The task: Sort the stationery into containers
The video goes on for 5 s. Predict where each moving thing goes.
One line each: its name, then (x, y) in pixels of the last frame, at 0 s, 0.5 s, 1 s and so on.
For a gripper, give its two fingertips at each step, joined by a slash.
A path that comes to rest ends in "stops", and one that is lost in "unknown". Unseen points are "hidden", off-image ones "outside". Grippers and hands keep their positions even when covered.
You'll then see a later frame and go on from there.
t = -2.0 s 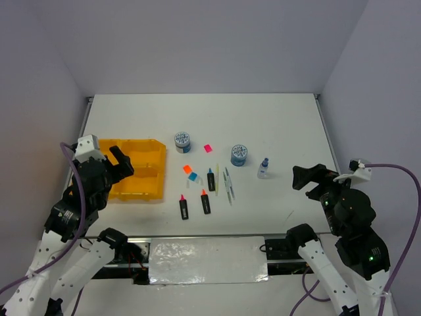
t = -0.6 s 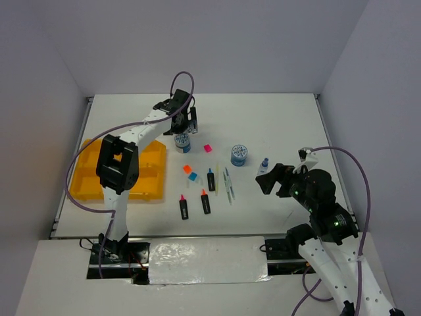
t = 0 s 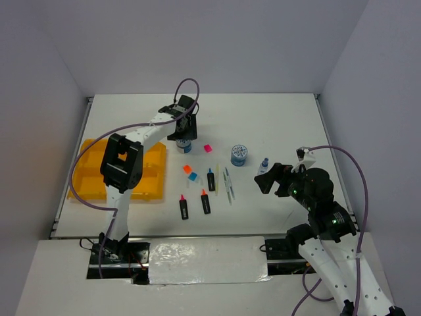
blue jar with patterned lid: (184, 143) (178, 137) (102, 141) (101, 147) (106, 148) (108, 150) (109, 152) hidden hidden (109, 152) (109, 152)
robot's left gripper: (175, 140)/(191, 139) (168, 133)/(184, 132) (90, 142)/(104, 130) (90, 151)/(102, 138) (94, 151)/(106, 139) (97, 151)/(109, 139) (97, 152)/(113, 137) (200, 108)/(221, 112) (231, 130)/(247, 143) (235, 139)/(249, 153) (235, 149)/(246, 158)
robot's right gripper: (255, 177)/(274, 178) (256, 177)/(275, 177) (254, 179)/(273, 178) (252, 180)/(270, 179) (252, 180)/(270, 178) (252, 180)/(270, 178) (252, 180)/(270, 178) (257, 180)/(275, 178) (264, 182)/(283, 180) stops

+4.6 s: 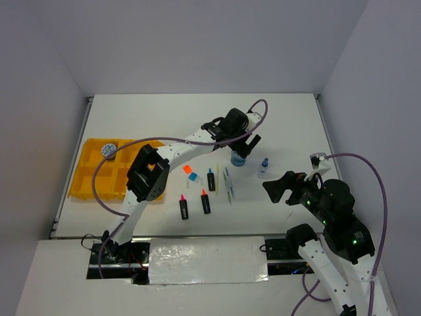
blue jar with patterned lid: (239, 155) (236, 153) (211, 140) (145, 141) (85, 143) (90, 146) (93, 151) (94, 152) hidden (94, 152) (94, 152)
robot's left gripper: (235, 140)/(249, 153) (235, 149)/(246, 158) (199, 110)/(216, 114) (75, 145)/(88, 132) (74, 146)/(86, 133) (83, 154)/(94, 142) (79, 152)/(93, 135) (83, 127)/(103, 111) (99, 165)/(122, 156) (95, 166)/(118, 156) (95, 166)/(118, 156)
robot's right gripper: (264, 182)/(283, 181) (262, 184)/(281, 182) (260, 183)/(279, 181) (253, 182)/(270, 179) (251, 182)/(267, 179) (250, 182)/(266, 179) (249, 182)/(266, 179) (221, 184)/(241, 179) (203, 196)/(218, 191) (180, 200)/(195, 195) (176, 207)/(188, 202)

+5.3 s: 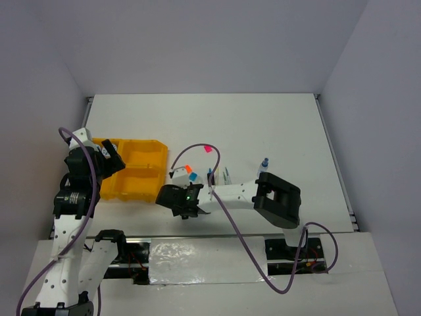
black highlighter with pink tip: (184, 207) hidden hidden (253, 190) (253, 191) (250, 193) (248, 193) (241, 193) (211, 195) (202, 190) (200, 180)
pink highlighter cap: (208, 148) (208, 148) (208, 148) (208, 148) (208, 148) (208, 148) (208, 147) (211, 140) (202, 137) (194, 149) (195, 152)
robot's left gripper: (95, 166)/(118, 156) (97, 166)/(120, 155) (161, 119)/(183, 111) (194, 136)/(213, 129) (200, 143)/(216, 139) (199, 148)/(213, 144) (204, 149)/(209, 147) (209, 133)/(216, 131) (201, 134)/(203, 137) (195, 143)/(195, 148) (196, 146)/(195, 152)
robot's right gripper: (178, 208)/(190, 204) (183, 209)/(189, 207) (219, 174)/(226, 173) (250, 190)/(257, 189) (249, 195)/(255, 194) (247, 196)/(254, 195) (246, 196)/(252, 195) (237, 194)/(242, 192) (206, 197)/(209, 192) (200, 192)/(200, 186) (198, 181)/(199, 175)

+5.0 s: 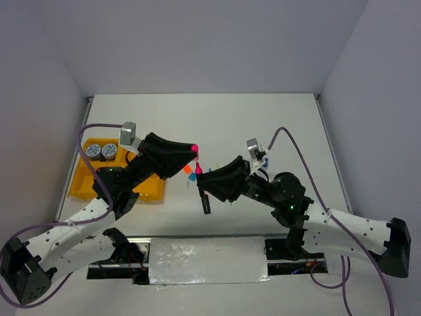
black highlighter with pink tip: (200, 180) (199, 179) (196, 171) (194, 163) (195, 156) (196, 149) (196, 143) (197, 141) (197, 144) (199, 152) (202, 158)
pink highlighter cap: (195, 152) (196, 154) (195, 153) (190, 148) (193, 142) (193, 134) (192, 128) (192, 126) (191, 130) (190, 139) (193, 146)
robot's left gripper: (196, 146)/(195, 152) (197, 148)/(196, 154) (197, 148)/(196, 154) (192, 144)/(191, 150) (198, 149)/(198, 169) (174, 119)/(187, 134) (188, 124)/(205, 132) (191, 126)/(204, 132) (198, 130)/(201, 131) (201, 139)/(203, 143) (205, 149)/(206, 154)
robot's right gripper: (198, 181)/(199, 176) (197, 180)/(198, 174) (196, 171)/(197, 165) (192, 166)/(193, 159) (194, 158)/(196, 150) (194, 151)/(199, 145) (193, 143)/(199, 138) (193, 144)/(200, 139) (192, 142)/(198, 137) (200, 159)/(210, 138) (197, 178)/(197, 156)

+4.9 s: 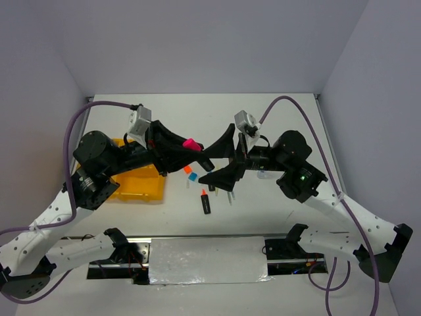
black highlighter with pink tip: (201, 157) (205, 162) (205, 164) (204, 163) (204, 166) (204, 166) (205, 166) (202, 168) (200, 159) (198, 151) (199, 151)
pink highlighter cap: (191, 145) (196, 149) (195, 152) (196, 152) (196, 154) (197, 155) (197, 155) (194, 157) (192, 149) (190, 140) (190, 138)
robot's left gripper: (203, 147)/(204, 152) (206, 153)/(207, 157) (206, 154)/(207, 160) (200, 141)/(206, 167) (191, 132)/(200, 159) (195, 138)/(200, 156) (202, 148)/(203, 153) (201, 153)/(202, 159) (200, 145)/(202, 151) (204, 138)/(206, 143) (204, 138)/(206, 143)
robot's right gripper: (199, 179)/(198, 155) (196, 170)/(196, 160) (197, 169)/(197, 164) (197, 166)/(197, 162) (197, 170)/(196, 165) (197, 171)/(196, 167) (196, 171)/(196, 167) (196, 172)/(195, 168) (193, 165)/(192, 161) (191, 157)/(190, 153) (192, 156)/(191, 153)

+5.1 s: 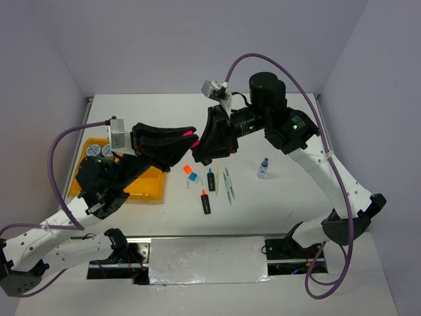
black highlighter with pink tip: (199, 151) (206, 155) (202, 157) (188, 161) (170, 165) (142, 144) (144, 145) (145, 157) stops
pink highlighter cap: (191, 139) (197, 144) (195, 145) hidden hidden hidden hidden (136, 157) (136, 157) (136, 157) hidden
robot's left gripper: (204, 139)/(206, 143) (209, 149)/(210, 154) (203, 144)/(206, 147) (186, 142)/(190, 144) (163, 144)/(168, 144) (130, 135)/(133, 131) (130, 137)/(133, 134) (125, 151)/(138, 136) (110, 135)/(130, 120) (110, 165)/(134, 158) (115, 164)/(139, 158)
robot's right gripper: (193, 157)/(192, 153) (200, 163)/(198, 159) (195, 164)/(194, 160) (186, 160)/(183, 152) (191, 142)/(194, 122) (215, 152)/(225, 132) (213, 174)/(221, 154) (208, 176)/(218, 158) (192, 179)/(211, 172) (198, 196)/(212, 191) (201, 204)/(212, 200)

